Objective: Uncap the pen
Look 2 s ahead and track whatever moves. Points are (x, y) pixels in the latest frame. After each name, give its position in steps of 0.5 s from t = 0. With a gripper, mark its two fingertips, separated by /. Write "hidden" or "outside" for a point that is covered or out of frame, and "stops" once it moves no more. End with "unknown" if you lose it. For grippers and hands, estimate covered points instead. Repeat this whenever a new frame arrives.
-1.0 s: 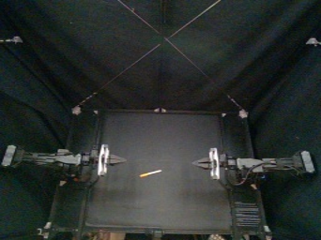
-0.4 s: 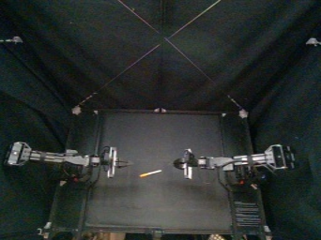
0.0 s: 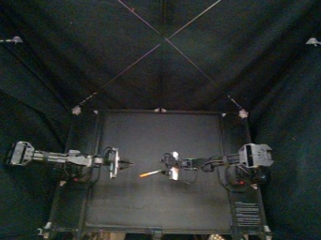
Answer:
white pen with orange cap: (150, 173) (150, 173) (150, 170) (153, 169) (154, 168)
left gripper: (135, 163)/(135, 165) (134, 163)/(134, 165) (136, 164)/(136, 166) (141, 162)/(141, 169) (146, 163)/(145, 170)
right gripper: (160, 161)/(159, 171) (156, 168)/(156, 175) (155, 169)/(155, 171) (160, 168)/(160, 171) (162, 168)/(161, 170)

